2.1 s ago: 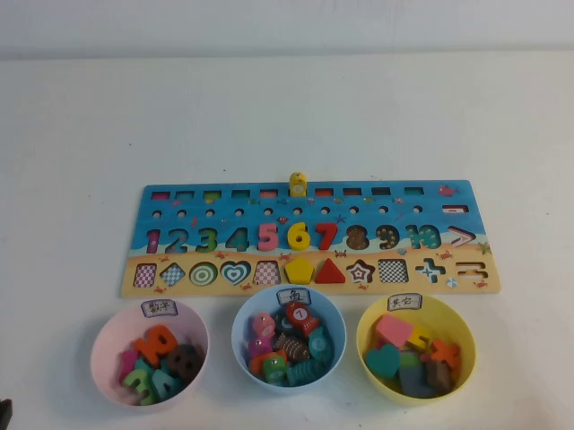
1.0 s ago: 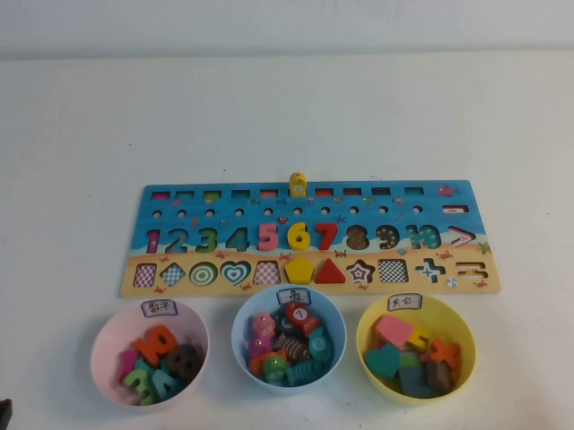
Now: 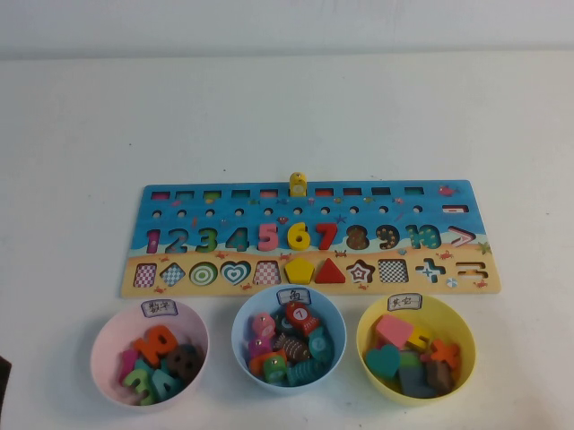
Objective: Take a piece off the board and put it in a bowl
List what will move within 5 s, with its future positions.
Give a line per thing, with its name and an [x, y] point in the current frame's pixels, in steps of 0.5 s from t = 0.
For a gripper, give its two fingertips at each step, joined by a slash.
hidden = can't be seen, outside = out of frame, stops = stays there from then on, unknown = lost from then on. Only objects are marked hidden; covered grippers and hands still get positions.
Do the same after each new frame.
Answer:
robot's left gripper: outside [39, 337]/[39, 337] [97, 290]/[97, 290] [193, 243]/[193, 243] [245, 222]/[245, 222] [244, 229]/[268, 235] [246, 230]/[274, 234] [252, 231]/[279, 234] [254, 226]/[282, 228] [251, 242]/[278, 245] [254, 238]/[281, 241]

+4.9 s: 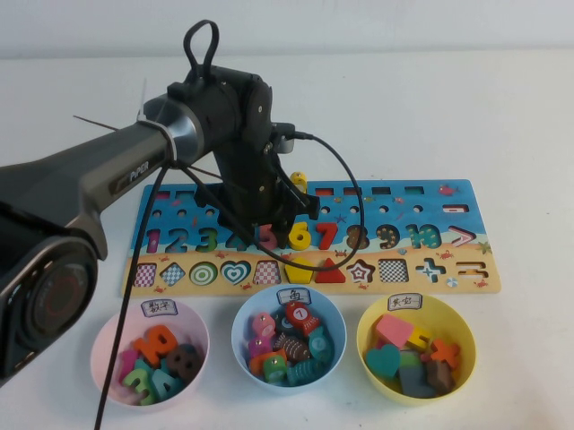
pink number 5 piece: [267, 236] [266, 236] [265, 235] [243, 185] hidden [139, 360] [164, 355] hidden hidden hidden [151, 361]
robot's left gripper: [254, 238]/[281, 241] [259, 240]/[276, 242] [258, 238]/[274, 241] [236, 182]/[254, 187] [164, 266]/[184, 273] [119, 375]/[139, 382] [150, 372]/[169, 377] [144, 364]/[163, 367] [137, 366]/[172, 372] [112, 317]/[123, 319] [28, 348]/[29, 348]

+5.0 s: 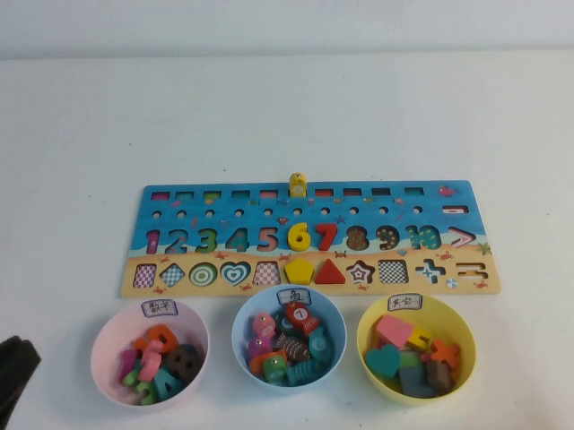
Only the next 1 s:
robot's left gripper: [28, 348]/[29, 348] [34, 380]/[34, 380] outside

